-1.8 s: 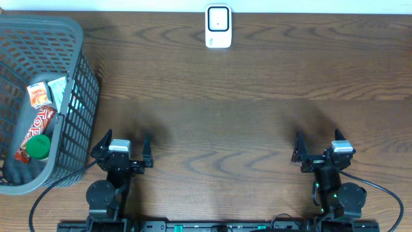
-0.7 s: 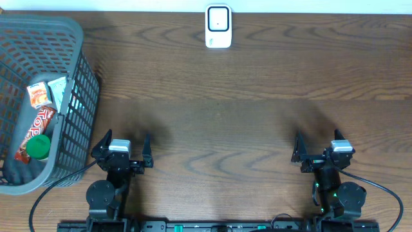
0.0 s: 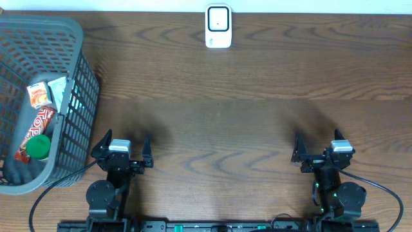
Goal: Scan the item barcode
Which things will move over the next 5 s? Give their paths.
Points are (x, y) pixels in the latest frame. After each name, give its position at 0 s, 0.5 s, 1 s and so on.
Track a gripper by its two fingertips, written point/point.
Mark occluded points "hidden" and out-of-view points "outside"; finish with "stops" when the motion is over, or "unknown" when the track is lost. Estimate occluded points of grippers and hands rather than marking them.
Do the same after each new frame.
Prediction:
robot's left gripper: (112, 130)/(146, 134) (112, 130)/(146, 134) (112, 130)/(146, 134) (115, 131)/(149, 136) (108, 126)/(146, 132) (90, 108)/(133, 111) (31, 83)/(81, 71) outside/(0, 90) (8, 148)/(31, 117) (28, 161)/(45, 132) (45, 166)/(60, 138)

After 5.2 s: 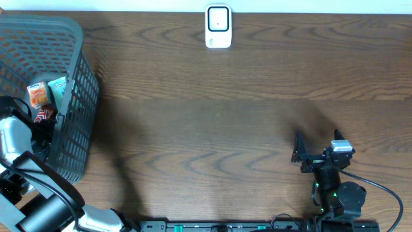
green-lidded jar: hidden hidden hidden hidden (192, 86) (193, 97) stops
robot's left gripper: (44, 165)/(60, 137) (43, 166)/(55, 147) outside/(11, 86) (105, 57)/(124, 42) (184, 84)/(203, 73) (184, 105)/(200, 95) (185, 107)/(201, 98) (188, 117)/(207, 98) (183, 94)/(208, 73) (30, 99)/(51, 62) (15, 90)/(43, 64)

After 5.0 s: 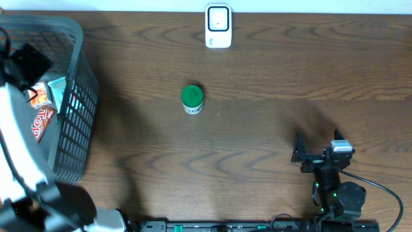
light teal packet: (60, 93) (60, 93) (51, 68) (42, 43) (88, 47) (219, 93) (244, 101) stops
robot's left gripper: (15, 90)/(43, 64) (45, 103)/(72, 88) (62, 104)/(70, 99) (43, 84)/(46, 82) (166, 35)/(170, 34) (241, 96)/(247, 98) (233, 85)/(239, 86) (241, 96)/(242, 96) (240, 106)/(241, 106) (112, 28)/(158, 28) (14, 131)/(33, 97)

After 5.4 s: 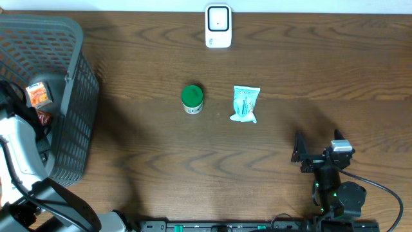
red candy bar: (32, 140) (32, 140) (32, 140) (32, 140) (32, 137) (98, 130) (165, 123) (232, 117) (222, 123) stops
robot's left gripper: (40, 157)/(29, 127) (42, 150)/(26, 124) (39, 151)/(27, 132) (32, 153)/(21, 135) (27, 143)/(27, 141) outside (197, 63)/(198, 62) (229, 105)/(230, 105) (211, 107)/(232, 115) (224, 87)/(225, 88) (219, 123)/(220, 123)

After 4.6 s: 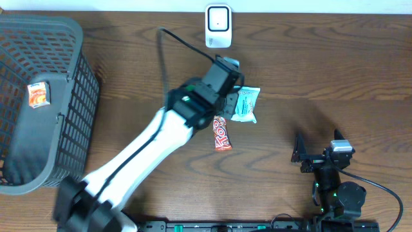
robot's left gripper: (223, 96)/(224, 97) (220, 124)/(221, 124) (222, 122)/(223, 122) (219, 106)/(221, 107) (216, 110)/(217, 111) (219, 120)/(220, 120) (214, 93)/(241, 100) (43, 59)/(84, 40) outside/(25, 69) (12, 101)/(40, 83) (29, 105)/(55, 89)

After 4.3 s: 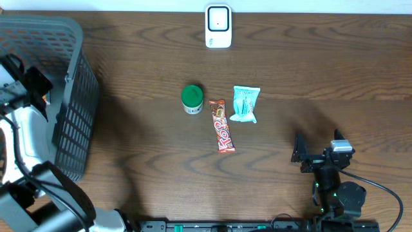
small orange packet: (39, 94) hidden hidden hidden hidden hidden (250, 113) (260, 130) (267, 144) stops
robot's left gripper: (4, 100)/(33, 80) (27, 106)/(54, 91) (33, 99)/(52, 87) (31, 97)/(39, 92) (96, 64)/(104, 61) (229, 103)/(235, 103) (245, 112)/(251, 111) (251, 120)/(273, 128) (258, 126)/(259, 126) (264, 144)/(265, 145) (267, 148)/(268, 148)

